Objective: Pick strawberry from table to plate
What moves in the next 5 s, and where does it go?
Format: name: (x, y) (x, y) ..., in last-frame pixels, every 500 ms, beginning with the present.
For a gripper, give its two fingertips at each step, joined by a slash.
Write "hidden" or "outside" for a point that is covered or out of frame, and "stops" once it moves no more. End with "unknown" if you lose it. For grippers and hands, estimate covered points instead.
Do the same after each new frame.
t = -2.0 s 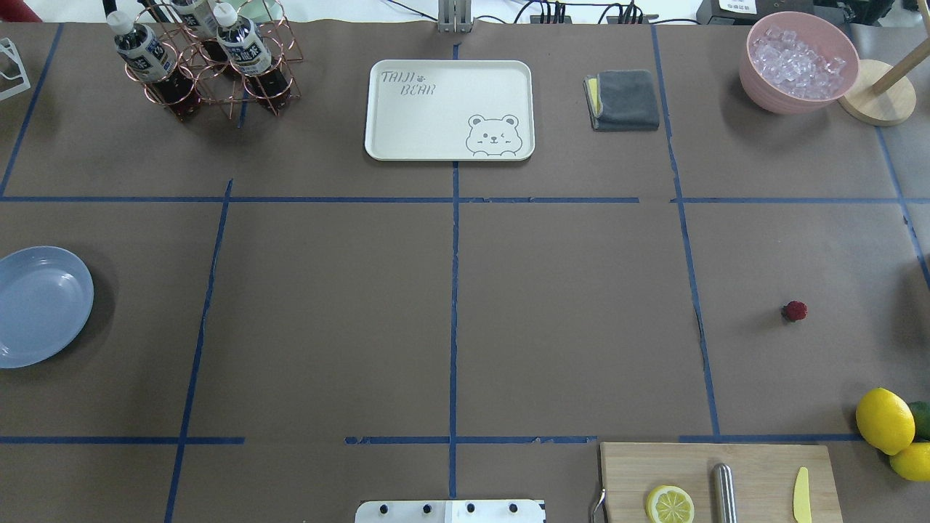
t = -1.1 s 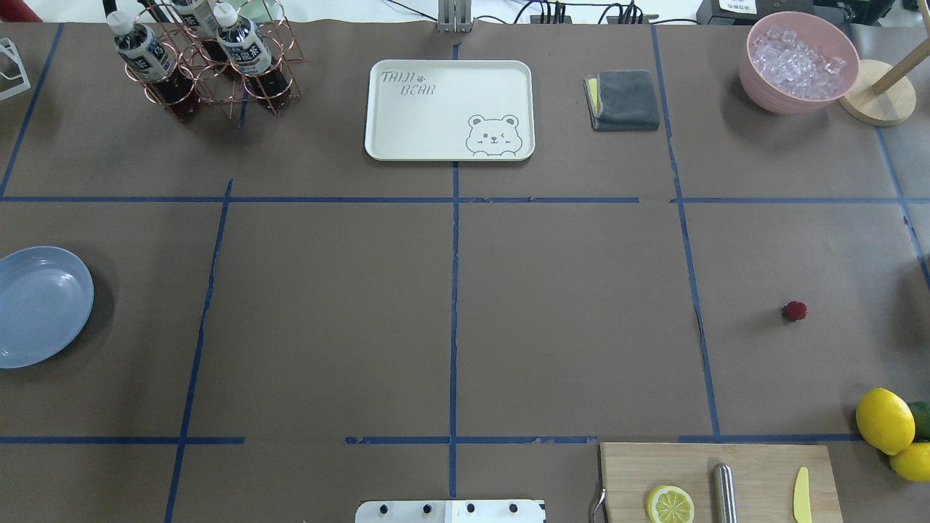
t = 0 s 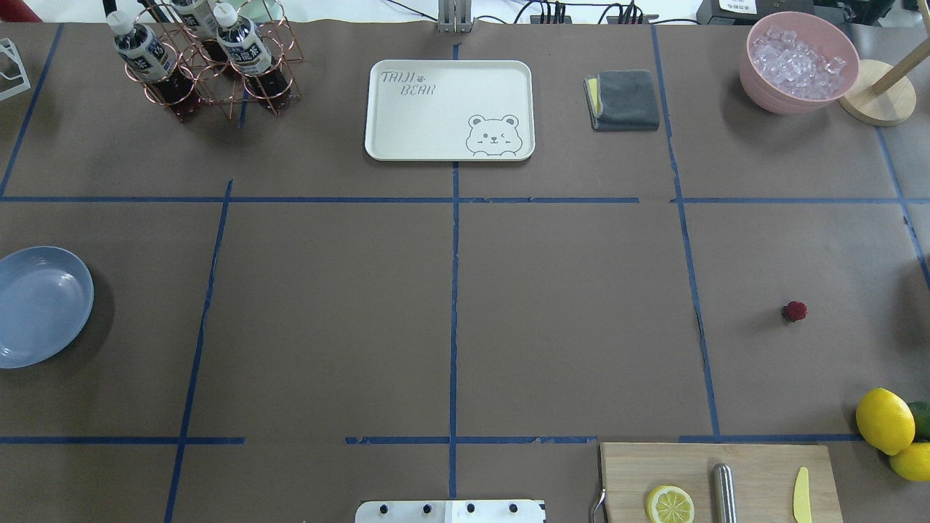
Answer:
blue plate: (31, 307) (31, 307) (31, 307) (31, 307) (30, 308) (36, 309) (46, 268) (114, 206) (237, 190) (371, 228) (453, 286)
robot's left gripper: outside outside outside outside outside outside outside (13, 203)/(16, 202) (204, 205)/(207, 204) (352, 271)/(355, 270) (401, 317)/(403, 316)
robot's right gripper: outside outside outside outside outside outside outside outside outside outside (882, 178)/outside

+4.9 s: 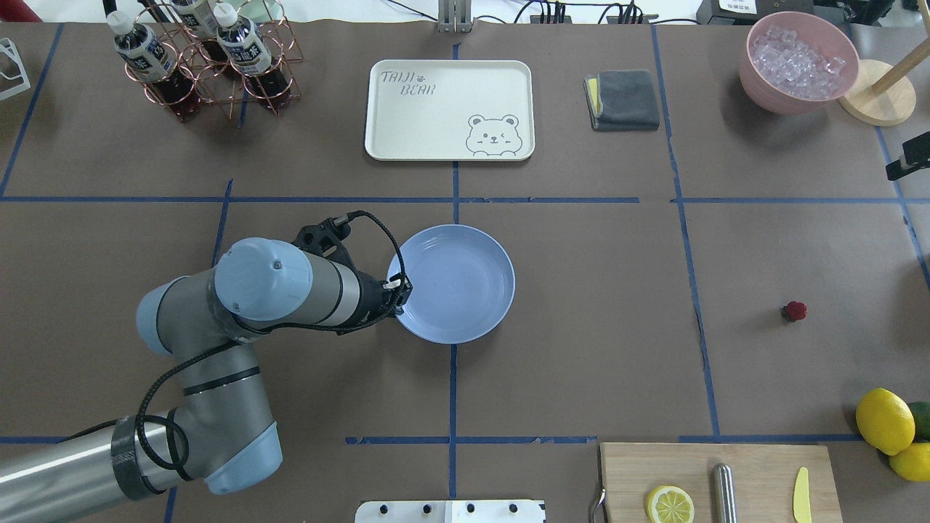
blue plate: (452, 283) (458, 293) (462, 299) stops
red strawberry: (795, 311) (795, 311) (795, 311) (795, 311) (795, 311) (795, 311) (795, 310) (792, 299) (714, 240) (585, 224) (537, 253)
robot's left gripper: (395, 310)/(397, 308) (399, 327)/(414, 318) (356, 294)/(406, 269) (304, 224)/(357, 197) (292, 214)/(345, 187) (290, 214)/(344, 187) (290, 214)/(344, 187) (289, 212)/(342, 185) (246, 189)/(302, 168) (162, 170)/(222, 163) (21, 124)/(85, 137)
robot's right gripper: (891, 175)/outside (852, 190)/(907, 197) (820, 238)/(873, 241) (788, 278)/(839, 278) (774, 301)/(823, 298) (772, 311)/(818, 308) (785, 313)/(803, 312) (781, 295)/(798, 294) (705, 233)/(725, 232) (566, 230)/(587, 230) (477, 269)/(497, 270)

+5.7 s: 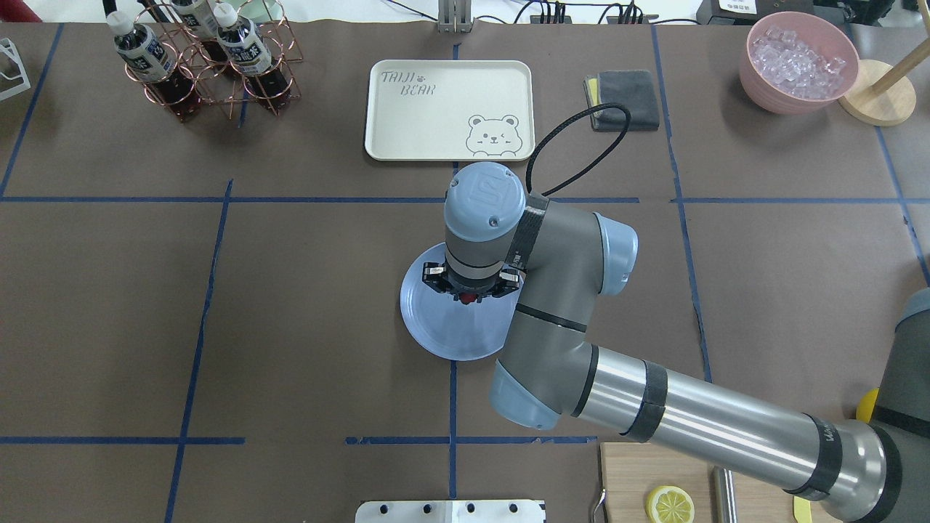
robot's right gripper: (456, 294)/(475, 295) (449, 291)/(468, 292) (431, 286)/(474, 289) (446, 255)/(506, 260) (568, 223)/(635, 215) (758, 187)/(820, 172) outside outside outside outside outside

